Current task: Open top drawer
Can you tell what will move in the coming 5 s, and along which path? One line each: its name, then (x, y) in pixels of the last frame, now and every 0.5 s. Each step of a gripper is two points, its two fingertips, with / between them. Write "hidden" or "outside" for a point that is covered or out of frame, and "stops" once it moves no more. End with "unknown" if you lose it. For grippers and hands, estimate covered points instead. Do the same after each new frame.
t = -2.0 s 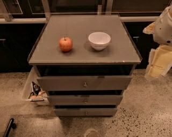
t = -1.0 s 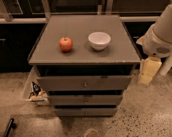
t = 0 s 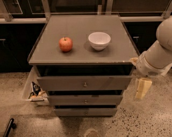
robot gripper: (130, 60)/(138, 98) (128, 63)/(138, 103) (126, 63)/(138, 103) (123, 66)/(134, 103) (120, 70)/(130, 105) (117, 72)/(126, 106) (111, 73)/(121, 106) (108, 71)/(119, 103) (107, 70)/(116, 101) (106, 70)/(114, 100) (105, 70)/(112, 99)

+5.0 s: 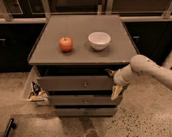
gray wooden drawer: (85, 79) (85, 80) (85, 81) (85, 82) (85, 82) (85, 82) (85, 83) (85, 84) stops
robot gripper: (105, 70)/(112, 99) (104, 73)/(109, 94) (105, 76)/(106, 87) (105, 79)/(106, 90) (105, 78)/(106, 89) (106, 79)/(107, 89) (106, 80)/(108, 91) (107, 81)/(108, 92) (107, 82)/(108, 93) (107, 82)/(108, 93) (107, 83)/(110, 100)

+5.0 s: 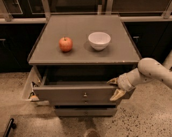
gray wooden drawer: (85, 85) (85, 85) (85, 86) (85, 87) (85, 87) (85, 87) (85, 88) (85, 89) (85, 90) stops
robot gripper: (107, 83)/(110, 100) (107, 84)/(109, 98) (107, 86)/(108, 98) (108, 87)/(109, 98) (108, 87)/(109, 98) (108, 88)/(110, 100) (109, 90)/(113, 106) (111, 92)/(113, 105) (112, 93)/(113, 104) (111, 93)/(113, 104) (112, 95)/(114, 107)

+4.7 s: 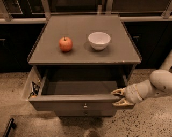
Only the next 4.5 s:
robot gripper: (111, 93)/(113, 104) (112, 96)/(114, 109) (112, 97)/(115, 110) (112, 97)/(114, 109) (112, 97)/(114, 108) (112, 97)/(114, 109) (112, 94)/(120, 116) (111, 85)/(125, 120) (110, 73)/(125, 111) (109, 66)/(126, 105)

